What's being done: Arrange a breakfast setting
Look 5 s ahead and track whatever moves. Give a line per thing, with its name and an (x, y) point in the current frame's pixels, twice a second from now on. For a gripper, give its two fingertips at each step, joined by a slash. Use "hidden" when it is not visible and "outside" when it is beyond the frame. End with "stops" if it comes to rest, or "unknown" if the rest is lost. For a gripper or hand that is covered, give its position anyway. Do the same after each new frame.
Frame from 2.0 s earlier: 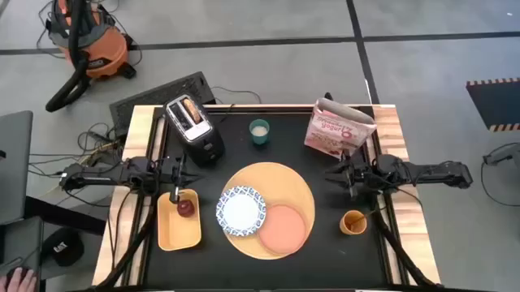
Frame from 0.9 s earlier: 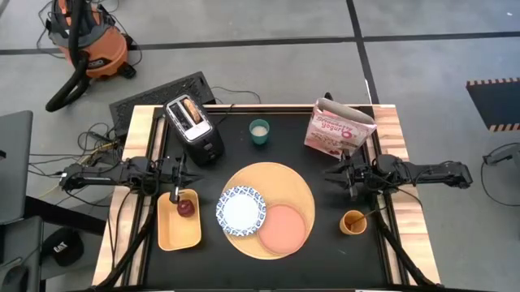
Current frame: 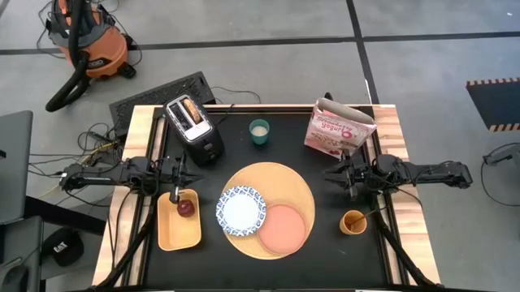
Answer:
left gripper: (203, 178)/(203, 175) (200, 174)/(200, 171) (209, 167)/(209, 164) (236, 165)/(235, 162) (270, 155)/(269, 150) (298, 135)/(296, 124) (316, 123)/(314, 109) (320, 129)/(317, 113) (322, 136)/(318, 119) stops
right gripper: (323, 179)/(323, 172) (323, 179)/(323, 172) (323, 179)/(323, 172) (324, 178)/(323, 170) (324, 177)/(323, 169) (324, 175)/(323, 168) (324, 173)/(323, 166) (324, 172)/(323, 165) (324, 172)/(324, 164) (325, 172)/(325, 162) (325, 172)/(326, 159)

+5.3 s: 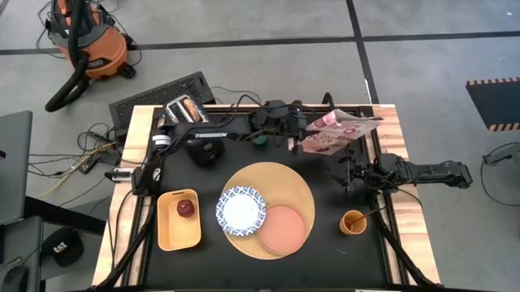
pink cereal box: (335, 131) (306, 126) (289, 125) (289, 129) (288, 130) (286, 127) (285, 127) (283, 131) (282, 134) (284, 144) (285, 163)
left gripper: (321, 131)/(318, 122) (289, 129)/(285, 120) (270, 129)/(266, 120) (270, 132)/(267, 123) (269, 133)/(266, 124) (268, 132)/(265, 123) (265, 133)/(262, 123) (260, 137)/(256, 125) (254, 142)/(250, 127) (236, 152)/(235, 134) (221, 174)/(218, 160)
right gripper: (326, 172)/(327, 158) (326, 169)/(329, 155) (328, 165)/(332, 150) (329, 162)/(333, 145) (322, 160)/(326, 142) (310, 158)/(314, 141) (303, 156)/(307, 141) (304, 156)/(308, 143) (305, 156)/(309, 145) (310, 162)/(312, 153) (314, 177)/(314, 167)

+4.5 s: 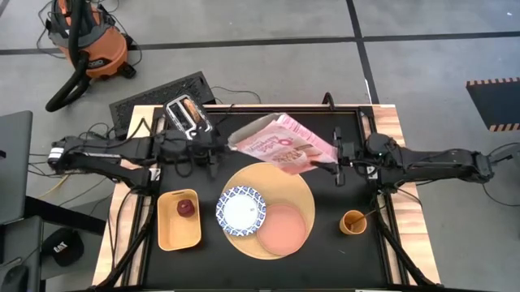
pink cereal box: (284, 144) (285, 163) (281, 173) (272, 186) (265, 191) (262, 196) (263, 194) (264, 191) (264, 196) stops
left gripper: (236, 152)/(235, 134) (221, 174)/(218, 160) (214, 183)/(208, 173) (214, 184)/(209, 173) (214, 182)/(209, 172) stops
right gripper: (310, 162)/(312, 153) (314, 177)/(314, 167) (310, 182)/(309, 174) (305, 191)/(303, 182) (297, 194)/(296, 186) (291, 197)/(288, 188) stops

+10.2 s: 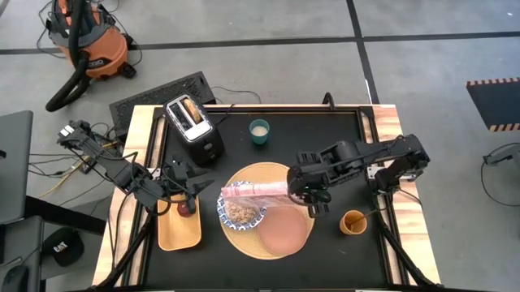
pink cereal box: (262, 194) (272, 191) (286, 186) (298, 185) (290, 164) (281, 165) (273, 168) (267, 172) (269, 176) (274, 177) (280, 174)
left gripper: (215, 180)/(211, 170) (215, 180)/(212, 170) (218, 181)/(214, 171) (219, 176)/(215, 166) (232, 187)/(224, 167) (257, 195)/(250, 174) (261, 190)/(254, 173) (261, 187)/(254, 174) (256, 187)/(250, 175) stops
right gripper: (291, 196)/(288, 187) (308, 195)/(305, 186) (319, 191)/(318, 182) (327, 191)/(326, 181) (321, 180)/(321, 170) (310, 183)/(309, 172) (300, 185)/(300, 172) (298, 187)/(296, 170) (300, 187)/(298, 168) (294, 187)/(294, 172) (294, 182)/(295, 170)

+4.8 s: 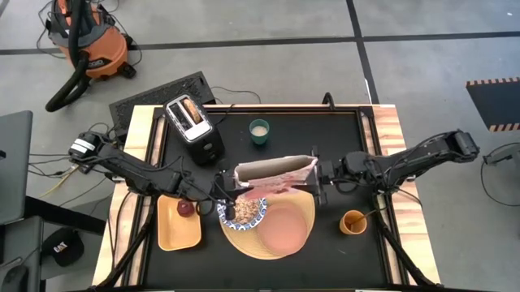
pink cereal box: (276, 178) (285, 170) (298, 156) (314, 135) (325, 127) (326, 125) stops
right gripper: (291, 187)/(291, 174) (299, 174)/(300, 164) (310, 160)/(312, 153) (325, 144)/(330, 138) (330, 137)/(336, 132) (331, 138)/(337, 132) (331, 136)/(339, 129) (332, 132)/(341, 126) (333, 131)/(346, 121) (336, 130)/(352, 115) (339, 126)/(353, 111)

